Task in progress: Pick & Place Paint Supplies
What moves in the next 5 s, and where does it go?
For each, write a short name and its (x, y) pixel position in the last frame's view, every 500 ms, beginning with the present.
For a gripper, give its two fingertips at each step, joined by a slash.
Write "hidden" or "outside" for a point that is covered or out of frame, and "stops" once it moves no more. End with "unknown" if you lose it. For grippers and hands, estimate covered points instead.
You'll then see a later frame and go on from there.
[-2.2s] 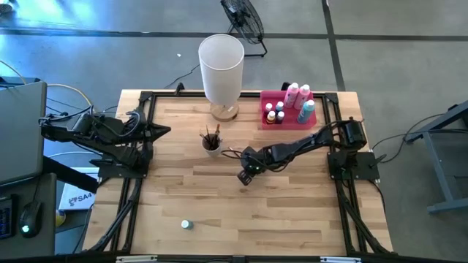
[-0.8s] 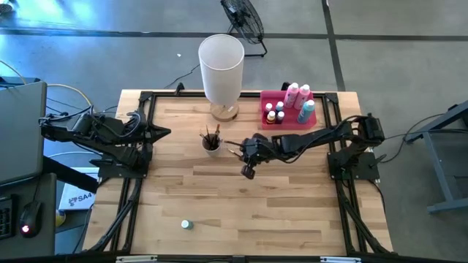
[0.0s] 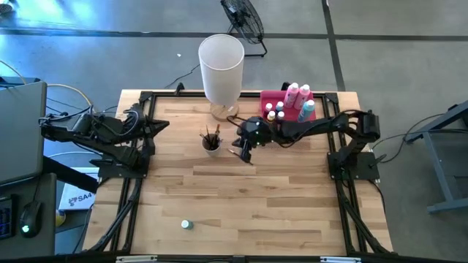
thin paintbrush: (241, 157) (241, 157) (241, 157) (241, 157) (240, 156) (237, 151) (235, 144) (232, 136) (221, 130) (208, 135) (208, 138)
robot's right gripper: (233, 145)/(233, 145) (229, 145)/(229, 145) (227, 146)/(227, 144) (225, 150)/(227, 145) (228, 150)/(229, 146) (229, 149)/(229, 149) (226, 142)/(226, 142) (226, 134)/(226, 134) (215, 123)/(215, 123) (198, 128)/(198, 128) (200, 135)/(200, 135)

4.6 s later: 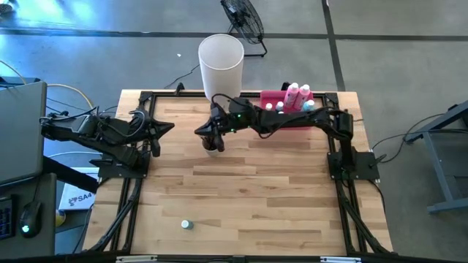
robot's left gripper: (175, 125)/(175, 125) (175, 125)/(175, 125) (175, 126)/(175, 126) (176, 129)/(176, 129) (176, 134)/(176, 134) (176, 140)/(176, 140) (174, 165)/(174, 165) (165, 194)/(165, 194) (166, 212)/(166, 212) (163, 223)/(163, 223) (163, 223)/(163, 223)
robot's right gripper: (196, 130)/(196, 130) (201, 137)/(201, 137) (203, 139)/(203, 139) (209, 118)/(209, 118) (232, 119)/(232, 119) (246, 134)/(246, 134) (259, 150)/(259, 150) (261, 156)/(261, 156) stops

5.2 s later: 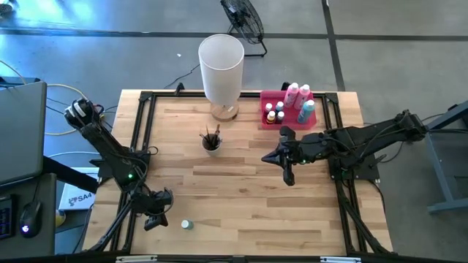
small teal paint bottle: (187, 224) (187, 224) (187, 224) (187, 224) (187, 224) (187, 224) (187, 224) (193, 222) (203, 214) (213, 205) (224, 196)
robot's left gripper: (166, 226)/(166, 226) (168, 235)/(168, 235) (172, 238)/(172, 238) (180, 239)/(180, 239) (183, 236)/(183, 236) (184, 233)/(184, 233) (184, 233)/(184, 233) (190, 234)/(190, 234) (202, 222)/(202, 222) (210, 211)/(210, 211) (224, 206)/(224, 206)

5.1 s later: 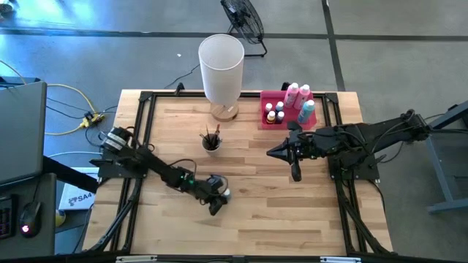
small teal paint bottle: (227, 194) (233, 183) stops
robot's left gripper: (227, 204)/(227, 204) (233, 192)/(233, 192) (232, 193)/(232, 193) (229, 197)/(229, 197) (222, 195)/(222, 195) (212, 191)/(212, 191) (198, 178)/(198, 178) (182, 154)/(182, 154) (178, 148)/(178, 148) stops
robot's right gripper: (267, 154)/(267, 153) (268, 154)/(268, 154) (268, 156)/(268, 156) (268, 156)/(268, 156) (268, 151)/(268, 151) (267, 140)/(267, 140) (268, 131)/(268, 131) (267, 128)/(267, 128) (262, 129)/(262, 129) (243, 138)/(243, 138) (229, 148)/(229, 148)

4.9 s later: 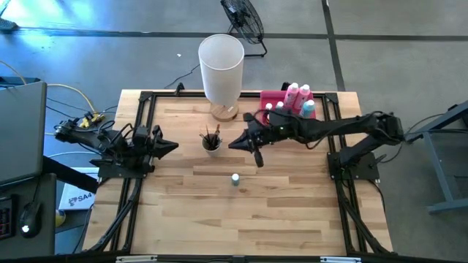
robot's right gripper: (230, 145)/(230, 145) (224, 157)/(224, 157) (224, 160)/(224, 160) (222, 163)/(222, 163) (222, 171)/(222, 169) (231, 184)/(231, 172) (232, 183)/(233, 171) stops

